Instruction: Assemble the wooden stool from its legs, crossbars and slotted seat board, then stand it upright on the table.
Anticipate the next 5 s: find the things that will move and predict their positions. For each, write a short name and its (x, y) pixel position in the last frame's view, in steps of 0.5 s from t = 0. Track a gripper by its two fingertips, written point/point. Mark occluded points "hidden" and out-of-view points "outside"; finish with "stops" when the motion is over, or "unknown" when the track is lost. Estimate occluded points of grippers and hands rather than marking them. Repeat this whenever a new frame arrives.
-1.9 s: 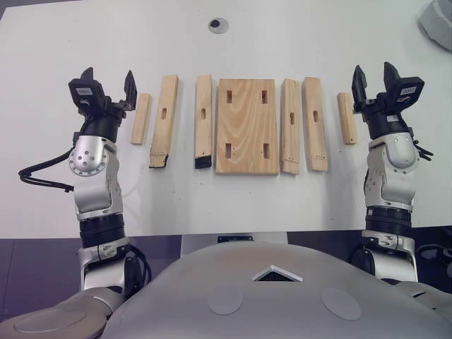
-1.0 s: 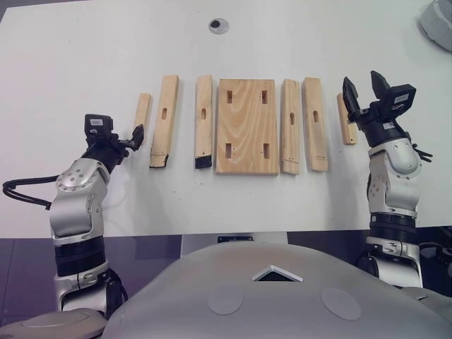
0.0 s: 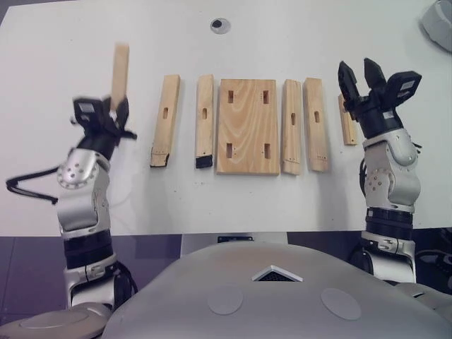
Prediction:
short wooden crossbar: (119, 78) (201, 38) (265, 7) (275, 24) (326, 83) (315, 98) (314, 96) (311, 98) (309, 98) (312, 97) (318, 94)
slotted wooden leg: (290, 126) (290, 126) (290, 126) (290, 126) (290, 126) (291, 126) (291, 126) (290, 126) (289, 126) (291, 126) (301, 121)
left gripper: (109, 97)/(126, 96) (184, 49)/(201, 62) (242, 11)/(260, 34) (218, 16)/(242, 38) (129, 15)/(178, 35) (117, 19)/(174, 34) (120, 21)/(176, 36) (123, 22)/(179, 39) (129, 23)/(184, 41) stops
right gripper: (342, 61)/(366, 58) (306, 27)/(326, 26) (277, 0)/(294, 0) (286, 13)/(300, 14) (327, 69)/(339, 73) (316, 85)/(327, 89) (315, 82)/(326, 86) (312, 86)/(323, 90) (310, 85)/(321, 89) (313, 85)/(323, 89) (316, 82)/(327, 85)

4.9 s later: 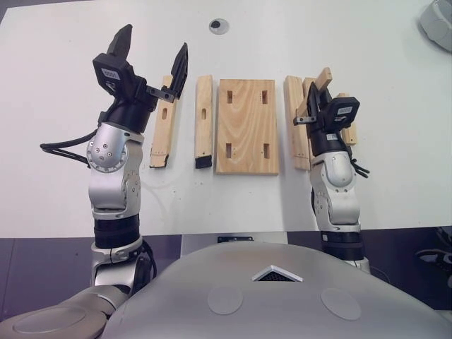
short wooden crossbar: (314, 94) (333, 93) (349, 69) (348, 90) (347, 91) (346, 93) (344, 94) (345, 95) (346, 96) stops
slotted wooden leg: (297, 122) (317, 118) (323, 118) (323, 118) (323, 118) (324, 119) (327, 119) stops
slotted wooden leg: (316, 124) (335, 121) (341, 121) (341, 121) (341, 121) (342, 121) (345, 121) stops
left gripper: (131, 24)/(186, 42) (132, 23)/(188, 43) (137, 26)/(191, 48) (139, 27)/(194, 49) (141, 29)/(194, 52) (142, 31)/(195, 54) (142, 31)/(196, 54) (143, 31)/(196, 54) (143, 30)/(197, 53) (145, 29)/(198, 54) (152, 30)/(204, 57)
right gripper: (312, 82)/(323, 85) (331, 81)/(343, 83) (351, 55)/(364, 61) (352, 77)/(363, 82) (350, 79)/(362, 83) (347, 81)/(358, 85) (342, 83)/(353, 87) (343, 85)/(355, 88) (344, 85)/(356, 89) (347, 87)/(358, 90) (330, 99)/(357, 98)

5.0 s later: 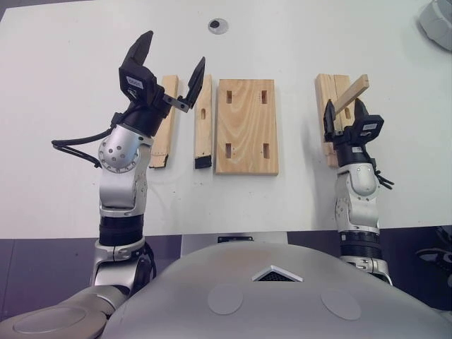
short wooden crossbar: (349, 96) (349, 97) (350, 97) (345, 97) hidden hidden hidden (251, 6) (249, 21) (244, 30) (230, 41)
slotted wooden leg: (330, 120) (330, 120) (330, 121) (330, 121) (310, 80) (285, 29) (250, 16) (223, 29) (220, 46) (208, 52) (185, 53)
left gripper: (152, 30)/(204, 57) (149, 41)/(202, 65) (148, 43)/(201, 67) (150, 41)/(203, 67) outside outside outside outside outside (150, 2)/(161, 0) (132, 6)/(143, 4)
right gripper: (330, 99)/(357, 98) (313, 130)/(340, 127) (318, 136)/(345, 134) (315, 140)/(341, 139) (302, 109)/(327, 98) (288, 68)/(311, 45) (265, 60)/(287, 31) (247, 73)/(267, 45) (246, 88)/(264, 61) (246, 94)/(263, 69) (256, 116)/(271, 87)

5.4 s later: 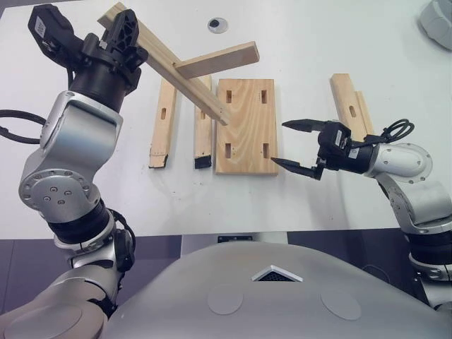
short wooden crossbar: (217, 60) (220, 89) (224, 100) (224, 92) (219, 95) (220, 97) (221, 99) (223, 100) (226, 99) (229, 94) (226, 89)
slotted wooden leg: (166, 65) (172, 91) (177, 99) (176, 90) (171, 93) (174, 98) (176, 102) (178, 103) (180, 98) (181, 91) (178, 87)
left gripper: (120, 17)/(131, 10) (132, 47)/(142, 40) (140, 57)/(151, 49) (138, 45)/(150, 37) (131, 50)/(143, 42) (133, 54)/(145, 47) (135, 59)/(147, 51) (138, 59)/(149, 51) (141, 52)/(154, 43) (142, 44)/(157, 35) (136, 41)/(151, 31)
right gripper: (270, 158)/(282, 124) (260, 165)/(271, 132) (252, 169)/(262, 136) (250, 168)/(261, 136) (250, 166)/(262, 136) (250, 167)/(262, 137) (249, 168)/(261, 139) (248, 168)/(261, 139) (247, 166)/(260, 138) (246, 164)/(259, 137) (247, 162)/(260, 134)

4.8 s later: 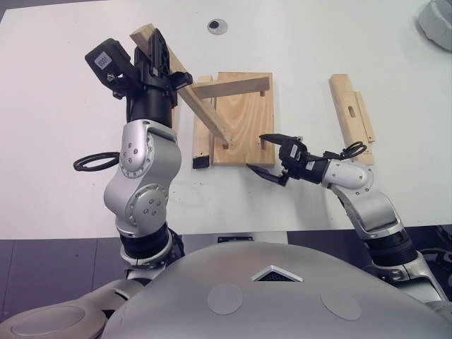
short wooden crossbar: (230, 87) (220, 91) (218, 84) (224, 91) (231, 95) (232, 95) (238, 93) (241, 94) (244, 95) (244, 99) (254, 108)
slotted wooden leg: (182, 85) (172, 90) (168, 84) (174, 90) (182, 95) (182, 94) (187, 90) (192, 87) (196, 83) (196, 88) (209, 91)
left gripper: (142, 38)/(157, 28) (128, 45)/(143, 35) (121, 39)/(136, 28) (129, 47)/(144, 36) (136, 55)/(150, 44) (137, 52)/(151, 41) (148, 46)/(164, 35) (158, 41)/(175, 32) (167, 36)/(186, 28) (167, 45)/(186, 37) (187, 49)/(208, 45)
right gripper: (246, 164)/(258, 136) (249, 160)/(262, 131) (250, 160)/(263, 132) (251, 162)/(263, 135) (252, 163)/(263, 136) (251, 165)/(262, 137) (250, 166)/(260, 139) (258, 154)/(271, 128) (267, 141)/(282, 117) (270, 138)/(285, 114) (270, 135)/(287, 112)

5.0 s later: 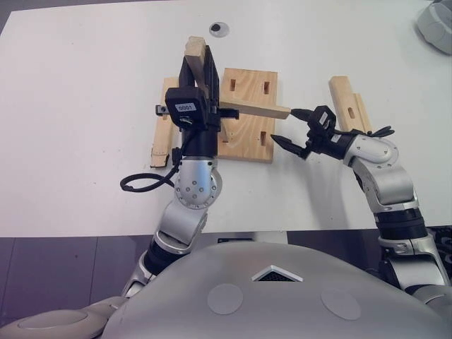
short wooden crossbar: (254, 108) (259, 114) (260, 117) (257, 119) (253, 125) (251, 126) (251, 126) (254, 123) (259, 118) (263, 112) (265, 109)
slotted wooden leg: (209, 91) (215, 93) (215, 94) (211, 97) (203, 106) (203, 107) (202, 107) (204, 103) (210, 97) (216, 89) (220, 85)
slotted wooden seat board: (248, 114) (253, 118) (254, 119) (253, 119) (251, 119) (251, 119) (251, 118) (255, 116) (261, 115) stops
left gripper: (187, 49)/(208, 45) (195, 53)/(216, 49) (196, 55)/(218, 52) (189, 60)/(220, 57) (174, 62)/(224, 64) (165, 24)/(225, 32) (148, 0)/(219, 0) (164, 0)/(230, 0) (182, 0)/(243, 0) (198, 0)/(254, 0) outside
right gripper: (270, 135)/(287, 112) (270, 135)/(287, 112) (270, 135)/(287, 112) (268, 134)/(286, 112) (267, 135)/(286, 112) (266, 136)/(285, 114) (266, 136)/(286, 115) (266, 135)/(287, 116) (265, 135)/(286, 115) (259, 137)/(282, 114) (259, 137)/(282, 114)

